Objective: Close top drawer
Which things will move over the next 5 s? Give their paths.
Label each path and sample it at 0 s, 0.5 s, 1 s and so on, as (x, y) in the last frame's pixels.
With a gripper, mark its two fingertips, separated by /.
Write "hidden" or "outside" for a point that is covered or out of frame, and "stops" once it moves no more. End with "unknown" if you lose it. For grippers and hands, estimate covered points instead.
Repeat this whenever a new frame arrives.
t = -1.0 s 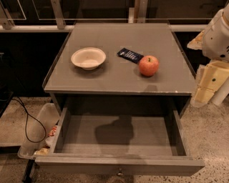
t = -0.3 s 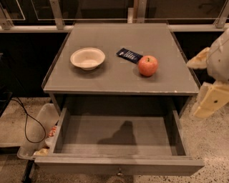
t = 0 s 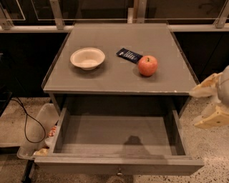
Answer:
gray top drawer: (120, 138) (120, 138) (120, 138) (120, 138) (120, 138) (120, 138) (120, 138) (120, 134) (120, 134) (120, 132) (120, 122)
robot gripper: (190, 94)/(193, 124) (194, 121)/(194, 130) (191, 121)/(191, 128) (179, 138)/(179, 144) (168, 158)/(167, 162) (161, 167)/(161, 171) (156, 169)/(156, 173) (155, 168)/(154, 172) (155, 168)/(154, 172) (153, 162)/(154, 179) (156, 148)/(162, 182)

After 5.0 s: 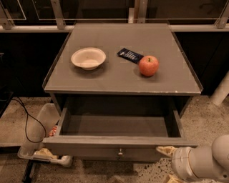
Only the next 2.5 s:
gray top drawer: (120, 122) (120, 113) (120, 108) (121, 102) stops
robot gripper: (156, 148)/(162, 182) (148, 144)/(149, 159) (147, 136)/(146, 138) (149, 132)/(148, 134) (148, 132)/(147, 134) (149, 125)/(146, 141)

